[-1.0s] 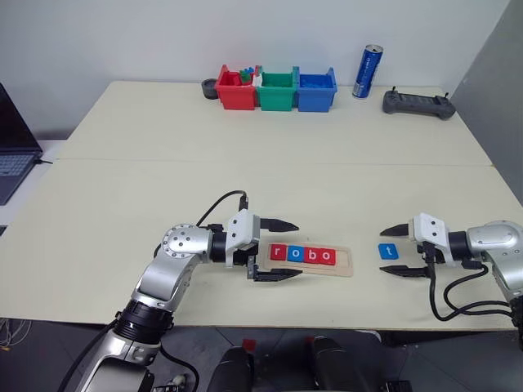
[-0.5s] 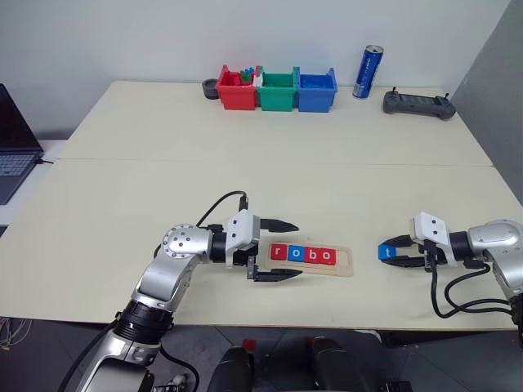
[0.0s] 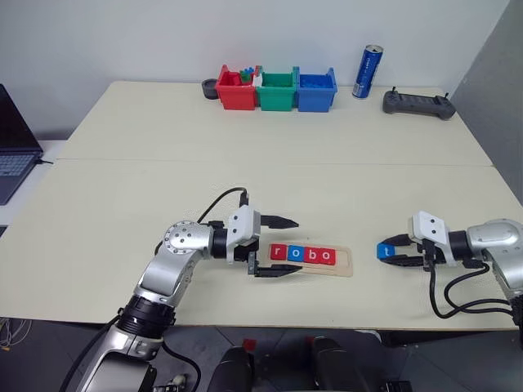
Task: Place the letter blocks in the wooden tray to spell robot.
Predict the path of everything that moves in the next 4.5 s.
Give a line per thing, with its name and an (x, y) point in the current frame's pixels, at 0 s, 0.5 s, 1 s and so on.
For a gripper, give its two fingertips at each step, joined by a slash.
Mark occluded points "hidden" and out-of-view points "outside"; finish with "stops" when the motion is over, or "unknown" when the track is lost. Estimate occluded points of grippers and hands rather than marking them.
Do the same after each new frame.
blue letter t block: (386, 251) (364, 248) (347, 261) (346, 259) (345, 258) stops
right gripper: (380, 243)/(380, 260) (359, 239)/(358, 258) (342, 252)/(342, 271) (341, 247)/(342, 271) (340, 240)/(341, 275) (362, 241)/(360, 266) (359, 256)/(359, 258) (351, 256)/(351, 259) (348, 255)/(348, 261) (352, 252)/(353, 274)

